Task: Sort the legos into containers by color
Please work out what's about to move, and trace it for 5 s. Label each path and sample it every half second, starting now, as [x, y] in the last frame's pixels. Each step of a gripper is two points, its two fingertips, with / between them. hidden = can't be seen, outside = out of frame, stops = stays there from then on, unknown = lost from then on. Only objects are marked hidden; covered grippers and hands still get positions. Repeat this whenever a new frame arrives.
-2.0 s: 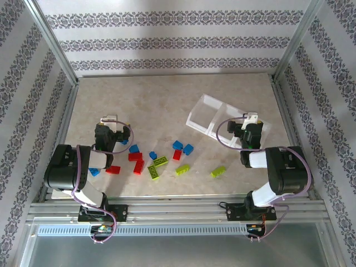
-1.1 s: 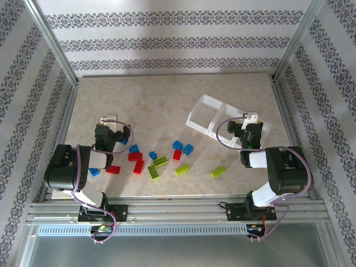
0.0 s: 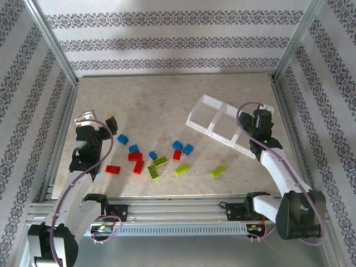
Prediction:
white three-compartment tray: [228, 126] [228, 126] [216, 123] [194, 118] [190, 117] stops
robot's left gripper: [89, 122]/[110, 117] [93, 134]/[112, 126] [94, 137]/[112, 128] [97, 141]/[115, 131] [100, 149]/[117, 140] [98, 162]/[115, 151] [98, 174]/[112, 162] [101, 174]/[116, 164] [103, 174]/[117, 165] [104, 176]/[115, 169] [108, 177]/[116, 172]
robot's right gripper: [245, 115]/[262, 122] [236, 125]/[247, 131] [227, 124]/[233, 126] [204, 117]/[209, 117] [196, 116]/[206, 118] [199, 106]/[214, 108] [206, 118]/[226, 121] [209, 121]/[229, 124] [210, 126]/[230, 129] stops

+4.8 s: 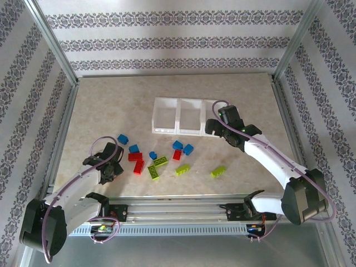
red lego brick: [111, 172] hidden hidden hidden hidden hidden [166, 115] stops
robot's left gripper: [106, 176]/[116, 170] [109, 176]/[116, 172] [116, 147]/[122, 144] [149, 118]/[154, 118] [160, 114]/[168, 114] [156, 114]/[170, 114] [133, 119]/[154, 116] [114, 131]/[134, 125] [112, 133]/[132, 126] [112, 133]/[132, 126] [110, 135]/[129, 127]
robot's right gripper: [211, 126]/[230, 129] [213, 125]/[232, 130] [214, 127]/[233, 133] [217, 133]/[236, 140] [215, 139]/[234, 145] [204, 147]/[222, 151] [190, 146]/[207, 149] [186, 144]/[200, 147] [188, 148]/[200, 151] [190, 152]/[200, 153] [189, 148]/[194, 148]

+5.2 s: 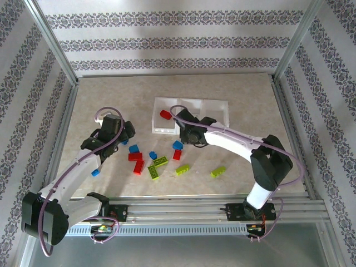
robot's left gripper: [109, 136]/[128, 127] [107, 138]/[126, 129] [106, 142]/[124, 133] [104, 148]/[123, 139] [116, 161]/[136, 156] [122, 160]/[142, 157] [125, 158]/[145, 157] [127, 158]/[144, 157] [127, 158]/[140, 157] [126, 156]/[138, 154] [128, 143]/[140, 140]
robot's right gripper: [187, 138]/[192, 138] [189, 121]/[194, 120] [188, 119]/[195, 119] [186, 118]/[197, 117] [182, 119]/[202, 118] [187, 121]/[208, 121] [188, 122]/[209, 122] [189, 122]/[209, 123] [189, 123]/[210, 124] [191, 126]/[211, 128] [192, 126]/[212, 128]

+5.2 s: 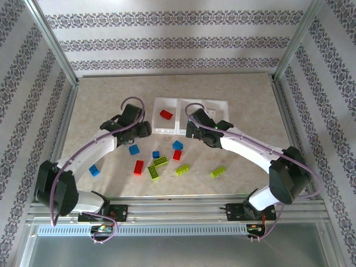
robot's left gripper: [135, 132]/[147, 130] [153, 116]/[165, 115] [155, 114]/[167, 114] [155, 115]/[171, 114] [146, 112]/[166, 110] [123, 128]/[144, 123] [116, 136]/[135, 129] [115, 138]/[134, 130] stops
robot's right gripper: [193, 130]/[213, 132] [192, 134]/[213, 137] [192, 136]/[212, 139] [192, 137]/[212, 140] [186, 141]/[206, 142] [174, 142]/[191, 140] [171, 147]/[185, 143] [175, 147]/[187, 145] [176, 146]/[186, 144] [177, 146]/[185, 145] [178, 145]/[183, 144]

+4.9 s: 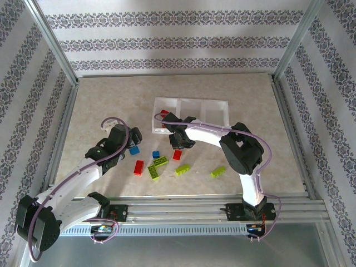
lime green lego brick: [218, 172] [218, 172] [218, 172] [218, 172] [218, 172] [218, 172] [218, 172] [218, 172] [218, 172] [218, 172] [217, 160]
robot's left gripper: [116, 141]/[135, 132] [116, 141]/[134, 132] [116, 141]/[134, 132] [117, 141]/[135, 132] [116, 141]/[134, 132] [117, 141]/[135, 132] [118, 141]/[136, 133] [117, 145]/[134, 137] [120, 148]/[138, 141] stops
robot's right gripper: [177, 145]/[183, 144] [180, 136]/[185, 135] [187, 120]/[192, 120] [185, 114]/[190, 114] [184, 114]/[190, 114] [183, 114]/[191, 114] [187, 117]/[196, 117] [200, 139]/[212, 141] [216, 162]/[229, 167] [212, 167]/[226, 174] [213, 169]/[220, 173]

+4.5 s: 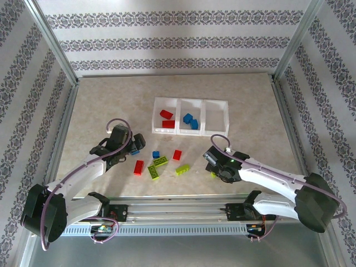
lime green lego brick: [218, 172] [217, 160] [216, 148] [218, 132] [219, 123] [218, 124] [219, 125] hidden hidden [219, 125] [219, 125]
robot's left gripper: [123, 148]/[140, 140] [123, 148]/[140, 140] [121, 147]/[139, 140] [120, 148]/[137, 139] [119, 147]/[137, 139] [119, 147]/[136, 139] [118, 147]/[136, 139] [113, 145]/[130, 136] [110, 145]/[127, 136] [112, 143]/[128, 134] [115, 143]/[130, 136]
robot's right gripper: [212, 167]/[226, 174] [213, 169]/[220, 173] [215, 160]/[218, 162] [217, 127]/[220, 128] [217, 121]/[221, 121] [214, 124]/[221, 125] [215, 118]/[224, 120] [211, 124]/[224, 126] [203, 140]/[223, 144] [200, 143]/[221, 147] [200, 144]/[220, 148]

